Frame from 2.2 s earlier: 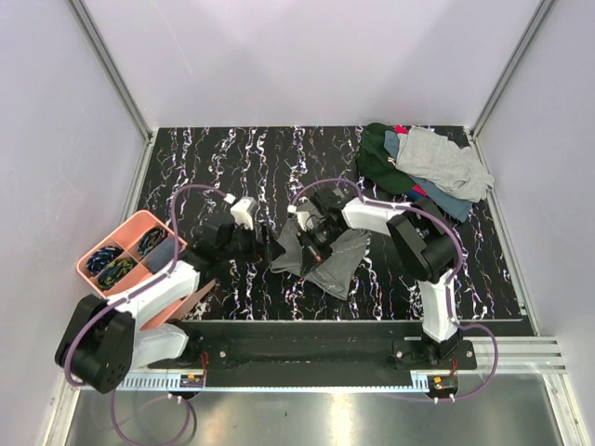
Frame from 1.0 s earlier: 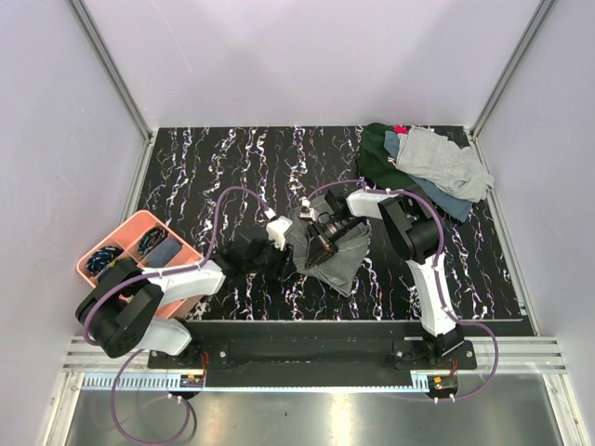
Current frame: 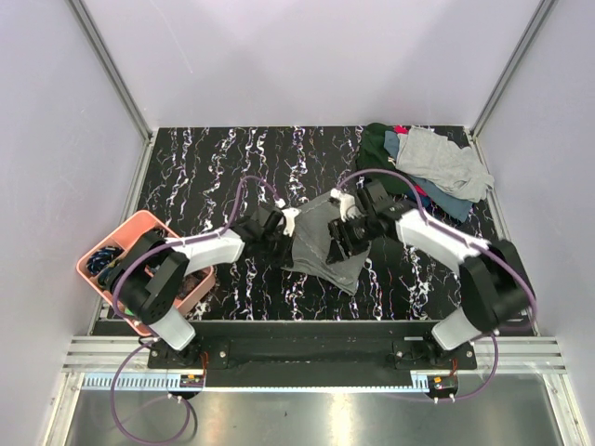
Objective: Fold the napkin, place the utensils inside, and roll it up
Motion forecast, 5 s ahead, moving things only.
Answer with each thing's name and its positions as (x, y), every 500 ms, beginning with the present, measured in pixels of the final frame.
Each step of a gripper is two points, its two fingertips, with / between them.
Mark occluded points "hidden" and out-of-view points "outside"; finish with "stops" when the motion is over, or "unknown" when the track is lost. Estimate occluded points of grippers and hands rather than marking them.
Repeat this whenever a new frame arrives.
robot's left gripper: (292, 265)/(292, 265) (290, 267)/(290, 267) (288, 267)/(288, 267) (284, 266)/(284, 266) (280, 269)/(280, 269) (279, 271)/(279, 271) (279, 271)/(279, 271) (279, 271)/(279, 271) (274, 267)/(285, 267) (259, 255)/(279, 257) (259, 255)/(279, 256)
robot's right gripper: (326, 263)/(336, 258) (322, 273)/(334, 262) (325, 285)/(335, 274) (328, 283)/(330, 280) (320, 292)/(320, 292) (318, 296)/(322, 292) (302, 265)/(311, 254) (298, 277)/(303, 271) (300, 276)/(300, 276) stops

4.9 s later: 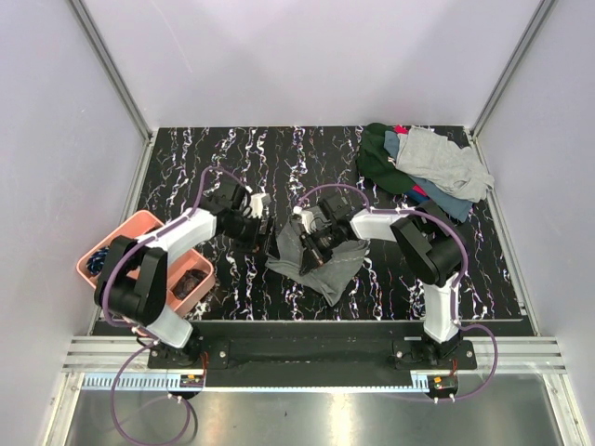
robot's left gripper: (258, 255)/(279, 257) (262, 257)/(281, 258) (266, 260)/(282, 261) (271, 255)/(280, 256) (280, 257)/(280, 257) (282, 259)/(282, 259) (281, 260)/(281, 260) (280, 263)/(280, 263) (279, 264)/(279, 264) (275, 265)/(275, 265) (273, 265)/(273, 265)
robot's right gripper: (301, 274)/(301, 274) (303, 273)/(303, 273) (303, 273)/(303, 273) (303, 273)/(303, 273) (303, 272)/(305, 270) (310, 262)/(320, 253) (322, 291)/(340, 279) (329, 292)/(342, 284) (336, 296)/(340, 295) (332, 297)/(332, 297) (328, 292)/(333, 292)

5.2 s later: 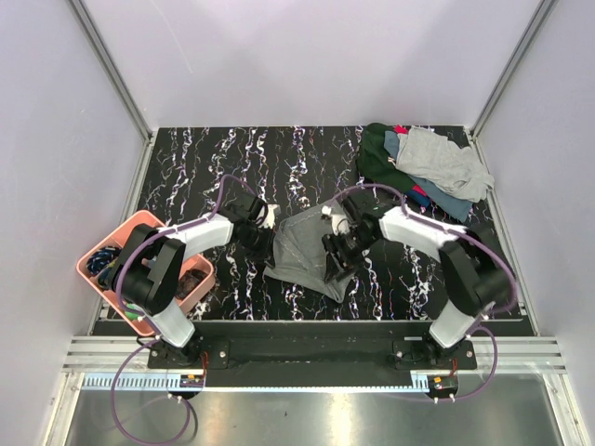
robot's left gripper: (273, 265)/(273, 265) (273, 265)/(273, 265) (273, 265)/(273, 265) (273, 265)/(273, 265) (272, 267)/(272, 267) (272, 268)/(272, 268) (272, 268)/(272, 268) (258, 250)/(271, 250) (258, 257)/(270, 256) (267, 261)/(278, 260) (273, 268)/(282, 267)
robot's right gripper: (325, 282)/(335, 280) (312, 301)/(323, 296) (326, 296)/(338, 292) (328, 296)/(340, 292) (298, 277)/(309, 264) (296, 285)/(304, 268) (298, 281)/(302, 274) (299, 286)/(300, 283) stops

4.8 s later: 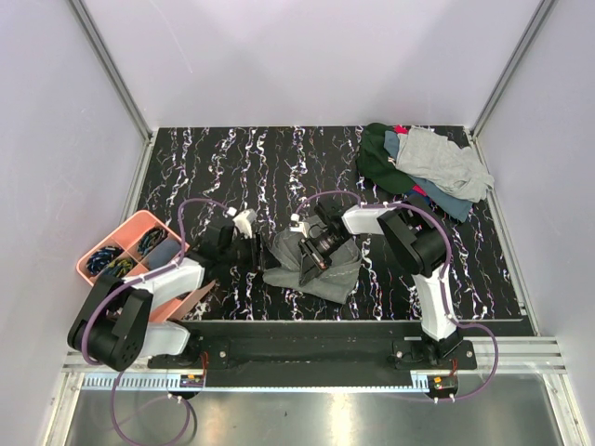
robot's left gripper: (271, 264)/(280, 264) (277, 274)/(282, 274) (280, 277)/(281, 277) (282, 276)/(283, 276) (283, 276)/(283, 276) (282, 274)/(283, 274) (273, 259)/(283, 258) (253, 245)/(273, 243) (256, 265)/(275, 262) (261, 269)/(277, 265) (269, 270)/(274, 269)
robot's right gripper: (302, 285)/(302, 285) (302, 284)/(303, 284) (300, 282)/(304, 282) (310, 265)/(320, 255) (299, 286)/(307, 266) (301, 282)/(306, 270) (298, 278)/(300, 274) (294, 287)/(295, 284) (295, 288)/(296, 287) stops

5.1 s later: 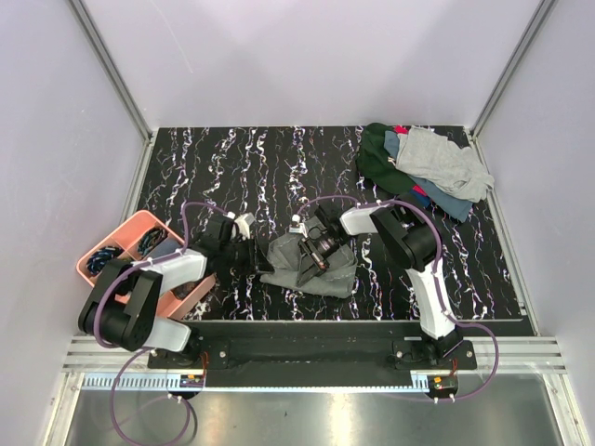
robot's left gripper: (270, 270)/(273, 269) (273, 271)/(273, 271) (274, 270)/(274, 270) (274, 270)/(274, 270) (262, 256)/(274, 253) (258, 257)/(271, 254) (269, 256)/(279, 255) (279, 258)/(279, 258) stops
robot's right gripper: (299, 285)/(300, 286) (300, 265)/(307, 260) (300, 294)/(308, 275) (300, 287)/(307, 273) (300, 281)/(302, 278) (302, 281)/(304, 279) (303, 278)/(304, 277) (301, 276)/(306, 274) (311, 270)/(327, 259) (313, 289)/(335, 276) (320, 287)/(344, 271)

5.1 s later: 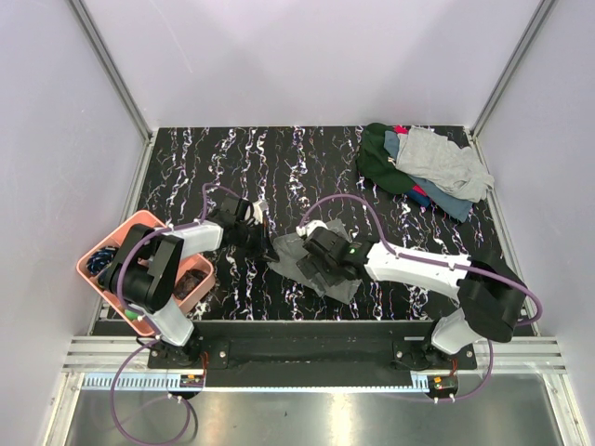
robot's right gripper: (319, 286)/(343, 268) (316, 296)/(338, 276) (318, 298)/(340, 278) (328, 297)/(339, 288) (320, 300)/(341, 286) (323, 294)/(349, 278) (326, 304)/(352, 289) (332, 310)/(342, 305) (326, 306)/(353, 297) (298, 289)/(319, 266) (304, 291)/(316, 275)

